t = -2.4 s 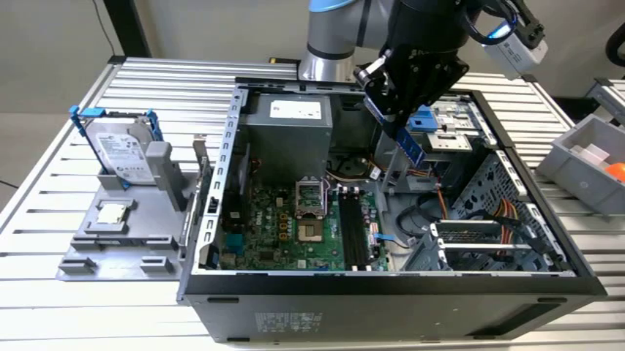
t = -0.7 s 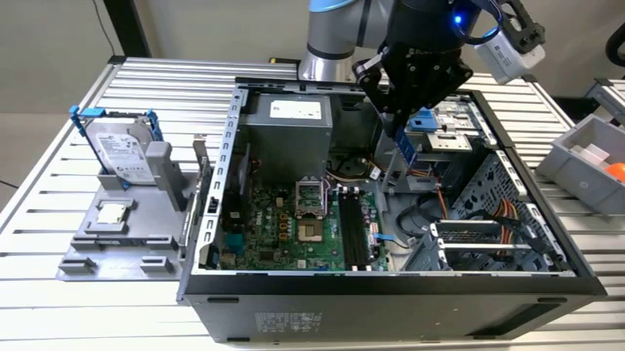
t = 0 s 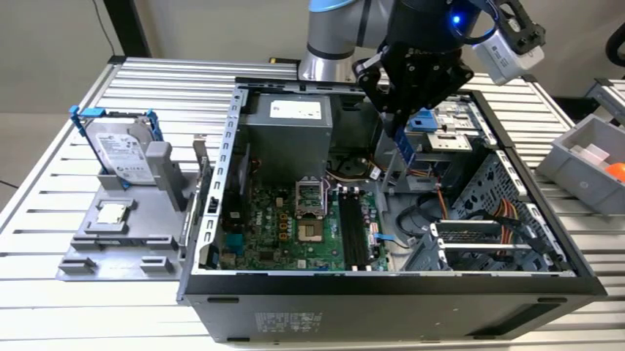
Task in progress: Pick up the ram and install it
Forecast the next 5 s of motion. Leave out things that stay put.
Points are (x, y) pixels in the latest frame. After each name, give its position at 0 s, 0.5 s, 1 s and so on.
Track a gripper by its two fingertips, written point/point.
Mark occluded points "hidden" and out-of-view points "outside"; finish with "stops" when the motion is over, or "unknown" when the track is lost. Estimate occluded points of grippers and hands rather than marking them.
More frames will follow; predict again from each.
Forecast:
blue RAM stick: (394, 127) (394, 127) (396, 128) (397, 129) (396, 131) (394, 135) (394, 137) (393, 139) (393, 141) stops
gripper: (392, 133)/(392, 133) (393, 133)/(393, 133) (394, 133)/(394, 133) (396, 135)/(396, 135) (395, 139)/(395, 139) (394, 141)/(394, 141) (393, 143)/(393, 143) (393, 146)/(393, 146) (393, 148)/(393, 148) stops

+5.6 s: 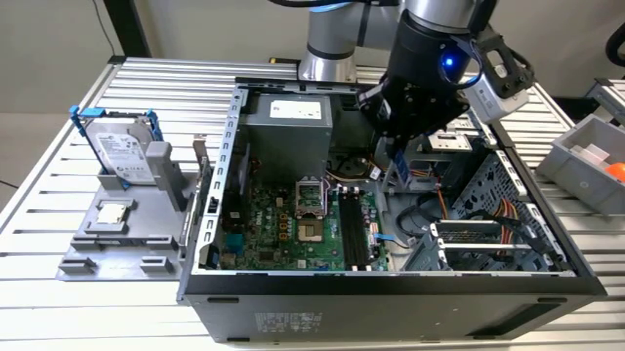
blue RAM stick: (392, 147) (392, 149) (391, 151) (391, 153) (390, 155) (390, 158) (390, 159) (390, 161) (389, 164) (388, 166) (388, 169)
gripper: (393, 154)/(393, 154) (393, 156)/(393, 156) (392, 158)/(392, 158) (392, 160)/(392, 160) (392, 161)/(392, 161) (391, 163)/(391, 163) (391, 164)/(391, 164) (390, 166)/(390, 166) (390, 168)/(390, 168) stops

